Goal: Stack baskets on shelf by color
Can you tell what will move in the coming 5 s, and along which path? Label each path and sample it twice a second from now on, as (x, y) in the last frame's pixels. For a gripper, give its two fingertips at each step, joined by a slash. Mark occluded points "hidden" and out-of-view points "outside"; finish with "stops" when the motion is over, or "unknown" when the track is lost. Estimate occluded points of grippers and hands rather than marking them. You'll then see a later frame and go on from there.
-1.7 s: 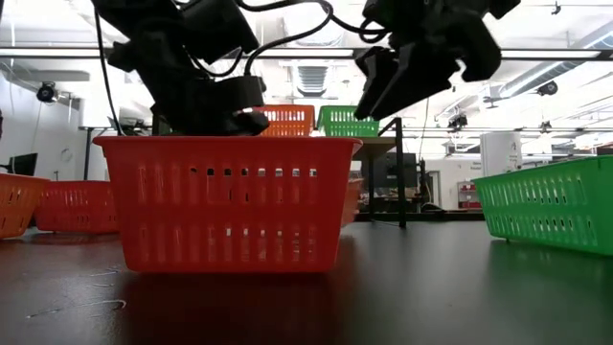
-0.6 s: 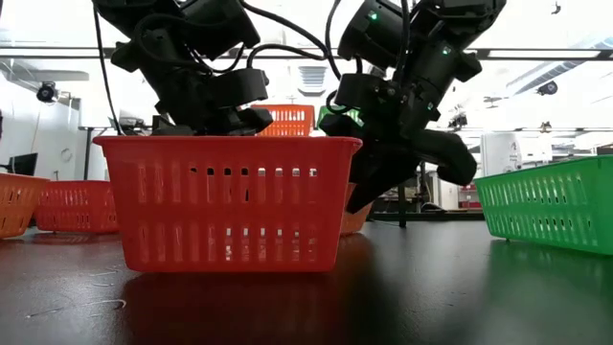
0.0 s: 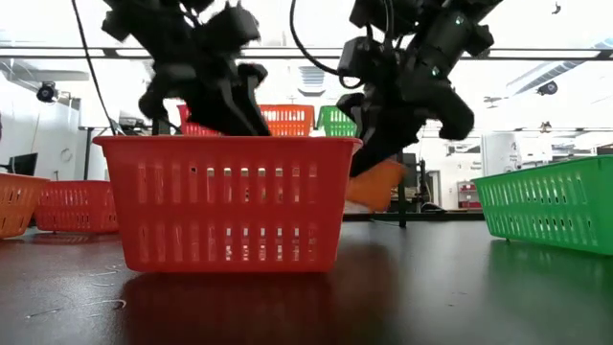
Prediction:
orange plastic basket: (358, 180) (334, 101) (313, 44) (294, 51) (285, 89) (291, 105) (289, 118) stops
left gripper: (266, 146)/(276, 144) (240, 72)/(246, 68) (215, 22)/(219, 18) (199, 14)/(204, 10) (199, 14)/(204, 10) (201, 16)/(205, 12) (202, 17)/(206, 13) (202, 17)/(206, 13) (202, 17)/(206, 13) (202, 18)/(206, 14) (217, 30)/(221, 25)
right gripper: (347, 172)/(351, 177) (325, 73)/(329, 78) (302, 16)/(305, 20) (279, 42)/(283, 45) (274, 84)/(278, 86) (278, 93)/(282, 95) (274, 84)/(280, 87) (322, 101)/(326, 103) (319, 108)/(323, 110) (315, 105)/(319, 107) (339, 83)/(342, 87)

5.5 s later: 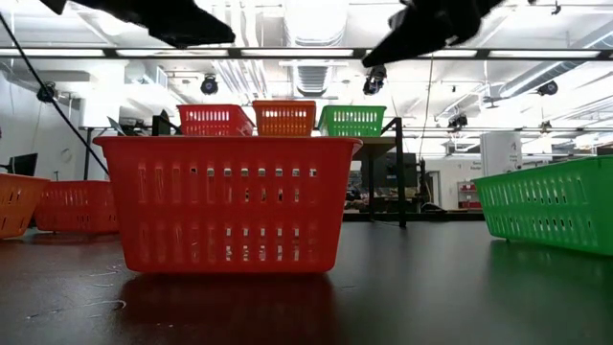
red plastic basket: (90, 206) (90, 206) (90, 206) (90, 206) (90, 206) (89, 204) (88, 202) (86, 199) (175, 86) (221, 31) (214, 66)
left gripper: (232, 41)/(236, 36) (123, 108)/(133, 98) (19, 134)/(25, 124) (17, 137)/(25, 132) (46, 143)/(67, 142) (68, 156)/(89, 156) (86, 175)/(99, 174) (104, 195)/(109, 192) (176, 73)/(181, 72) (220, 13)/(225, 13) (226, 51)/(230, 49)
right gripper: (362, 61)/(366, 67) (382, 48)/(386, 53) (386, 48)/(390, 53) (388, 59)/(392, 64) (391, 65)/(394, 71) (392, 69)/(396, 75) stops

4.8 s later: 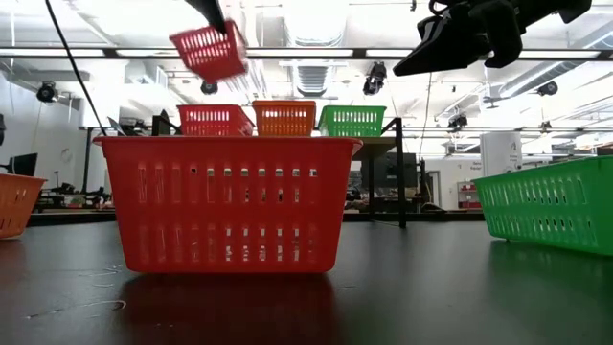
red plastic basket: (210, 52) (219, 88) (218, 94) (217, 100) (217, 102) (219, 109) (218, 118) stops
left gripper: (222, 34)/(226, 32) (232, 77)/(236, 75) (231, 83)/(235, 81) (230, 89)/(234, 88) (233, 91)/(237, 89) (232, 93)/(237, 90) (229, 80)/(235, 78) (239, 56)/(244, 53) (230, 34)/(235, 27) (225, 21)/(230, 12) (227, 21)/(231, 11)
right gripper: (393, 70)/(397, 76) (394, 72)/(397, 78) (394, 73)/(398, 79) (395, 74)/(398, 80) (395, 74)/(398, 80) (395, 74)/(398, 80) (396, 77)/(399, 82) (397, 80)/(401, 86) outside outside (561, 110)/(577, 109)

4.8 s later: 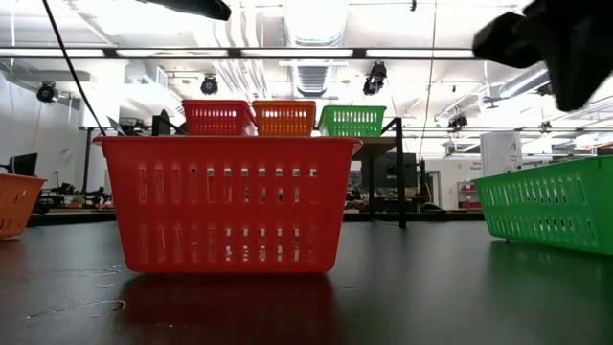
green plastic basket: (559, 204) (559, 204) (559, 204) (559, 204) (561, 204) (538, 152) (399, 45) (344, 31) (342, 50) (348, 71) (353, 93)
right gripper: (561, 110)/(577, 109) outside outside outside outside (596, 103)/(607, 113) (420, 21)/(427, 23) (333, 18)/(337, 20) (327, 41)/(331, 44) (334, 64)/(338, 67) (341, 87)/(344, 90)

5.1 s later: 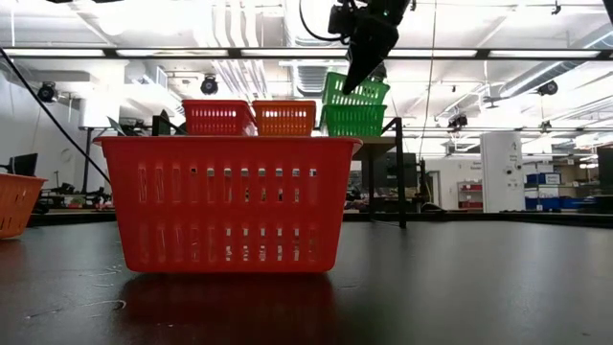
green plastic basket: (354, 97) (356, 103) (355, 113) (354, 118) stops
left gripper: outside outside outside outside outside (219, 43)/(224, 36) (230, 63)/(235, 56) (238, 102)/(243, 94) (238, 141)/(247, 134) (233, 162)/(247, 156) (222, 175)/(237, 170)
right gripper: (342, 92)/(346, 95) (342, 96)/(346, 99) (340, 89)/(345, 92) (315, 61)/(319, 65) (293, 77)/(297, 83) (319, 69)/(323, 75) (347, 43)/(351, 49) (363, 27)/(365, 34) (366, 33)/(369, 41) (368, 37)/(370, 45) (369, 39)/(371, 47)

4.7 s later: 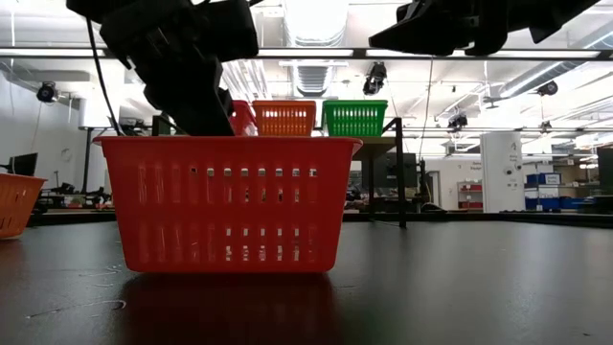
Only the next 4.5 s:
red plastic basket: (228, 203) (225, 204) (222, 204) (202, 205) (179, 205) (155, 206) (155, 206) (155, 206) (170, 150) (197, 71)
left gripper: (228, 167)/(243, 161) (218, 180)/(233, 177) (208, 194)/(223, 192) (202, 176)/(215, 174) (197, 150)/(207, 147) (192, 125)/(199, 121) (159, 164)/(170, 160) (127, 204)/(140, 199) (146, 136)/(154, 132) (175, 56)/(180, 52)
right gripper: (369, 38)/(371, 46) (369, 40)/(371, 48) (369, 42)/(372, 49) (369, 44)/(372, 51) (370, 46)/(373, 54) (371, 48)/(374, 56) stops

